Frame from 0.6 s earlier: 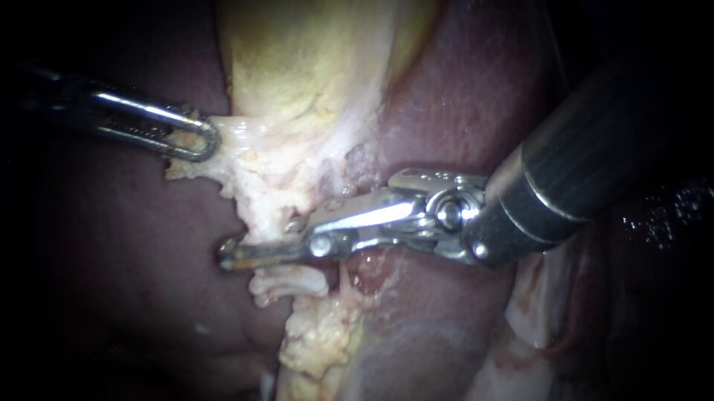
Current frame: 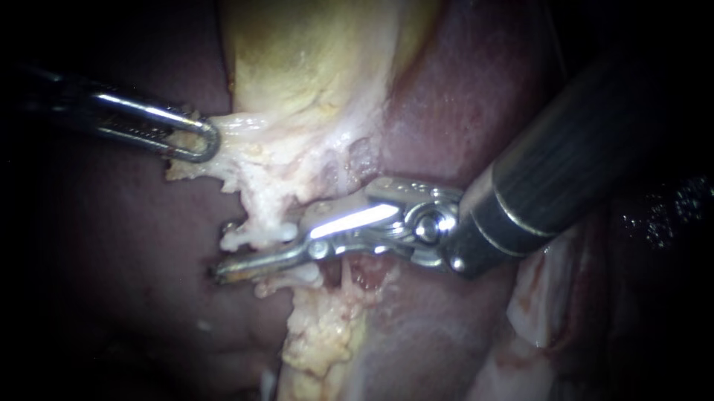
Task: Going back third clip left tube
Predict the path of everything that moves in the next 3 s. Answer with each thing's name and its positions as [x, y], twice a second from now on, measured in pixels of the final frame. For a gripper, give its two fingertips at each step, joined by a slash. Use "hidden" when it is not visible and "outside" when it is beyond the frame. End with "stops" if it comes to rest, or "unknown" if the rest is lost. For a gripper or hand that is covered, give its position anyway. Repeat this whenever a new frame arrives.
white surgical clip: [259, 235] [267, 226] [276, 218] [276, 217] [276, 219] [280, 219] [302, 219]
left gripper: [219, 144]/[213, 150] [218, 145]/[212, 151] [217, 146]/[211, 152] [215, 146]/[210, 153] [215, 146]/[210, 153] [222, 149]/[216, 156] [254, 164]/[247, 172]
right gripper: [215, 265]/[213, 275] [245, 233]/[238, 262] [275, 200]/[263, 249] [311, 197]/[306, 254] [369, 200]/[369, 266] [409, 203]/[413, 272] [416, 204]/[422, 273]

